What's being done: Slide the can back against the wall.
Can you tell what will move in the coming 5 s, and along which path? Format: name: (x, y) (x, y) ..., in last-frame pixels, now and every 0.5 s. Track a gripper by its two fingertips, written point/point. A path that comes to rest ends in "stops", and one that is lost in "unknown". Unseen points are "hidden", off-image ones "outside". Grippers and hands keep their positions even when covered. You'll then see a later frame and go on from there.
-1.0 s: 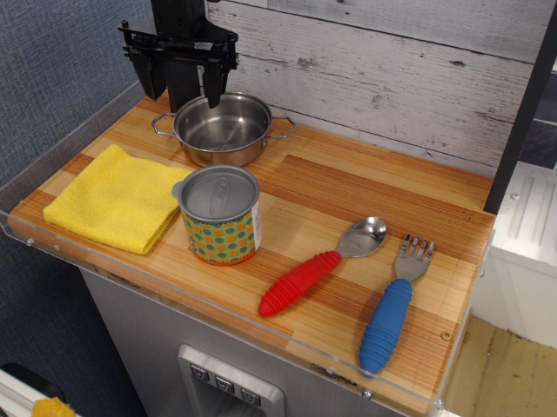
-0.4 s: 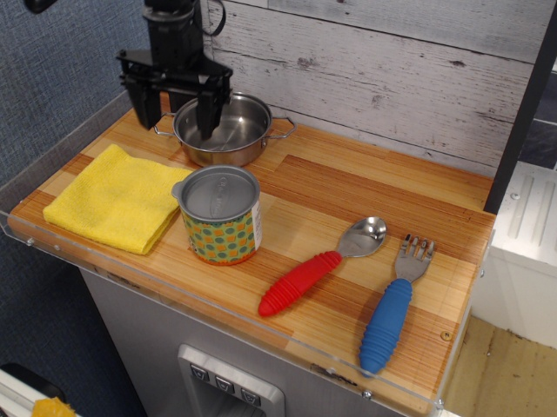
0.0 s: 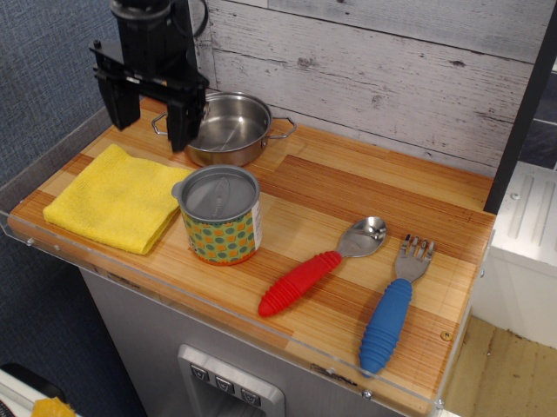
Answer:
polka-dot can with gray lid: (221, 215) (221, 215) (221, 215) (221, 215) (237, 202) (266, 183) (300, 168) (328, 162) (357, 156) (374, 154) (374, 153)
black robot gripper: (125, 127)/(180, 150) (109, 161)/(153, 197) (126, 191)/(154, 236) (148, 202)/(178, 246) (171, 195)/(206, 236) (205, 178)/(242, 215) (241, 161)/(277, 197) (270, 154)/(305, 190) (299, 147)/(332, 182) (312, 142)/(346, 177) (291, 124)/(328, 161)

